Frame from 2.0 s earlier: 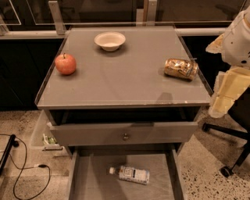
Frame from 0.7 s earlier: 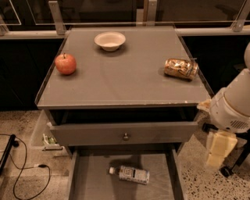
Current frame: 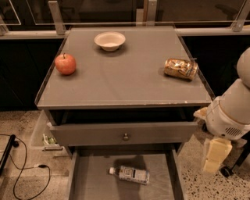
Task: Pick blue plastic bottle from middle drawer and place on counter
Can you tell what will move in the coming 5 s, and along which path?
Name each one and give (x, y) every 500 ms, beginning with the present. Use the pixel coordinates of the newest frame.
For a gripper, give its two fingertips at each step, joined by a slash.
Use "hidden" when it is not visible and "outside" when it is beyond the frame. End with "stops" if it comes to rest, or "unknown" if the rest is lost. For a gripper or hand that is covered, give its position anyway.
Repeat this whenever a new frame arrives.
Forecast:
robot gripper: (207, 174)/(194, 114) (195, 192)/(183, 135) (190, 196)/(179, 141) (186, 195)/(178, 143) (175, 198)/(173, 150) (168, 197)/(168, 151) (166, 198)/(167, 152) (155, 198)/(158, 156) (145, 198)/(148, 157) (139, 198)/(142, 158) (137, 198)/(141, 158)

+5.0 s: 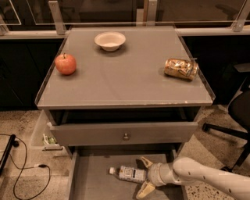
clear plastic bottle with blue label: (131, 175) (131, 174) (130, 174) (130, 174) (130, 174) (131, 177) (132, 178) (142, 166) (150, 153) (145, 135) (141, 117)
robot gripper: (137, 198)/(141, 158) (135, 189)/(137, 164) (134, 186)/(136, 166) (134, 183)/(136, 167) (134, 183)/(136, 167) (136, 187)/(138, 168) (139, 190)/(140, 168) (151, 181)/(151, 156) (158, 168)/(159, 142) (155, 149)/(154, 122) (152, 130)/(150, 103)

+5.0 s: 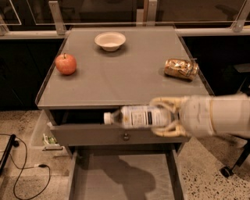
clear plastic bottle with blue label: (141, 117) (136, 102) (131, 86) (126, 74) (122, 69) (119, 63) (119, 66) (120, 68) stops
robot gripper: (152, 130)/(150, 103) (148, 114)/(145, 86) (144, 98)/(140, 70) (140, 85)/(135, 58) (134, 79)/(131, 56) (129, 72)/(127, 53) (126, 74)/(128, 57) (126, 76)/(129, 59) (127, 77)/(130, 60) (127, 80)/(131, 57) (129, 90)/(136, 50)

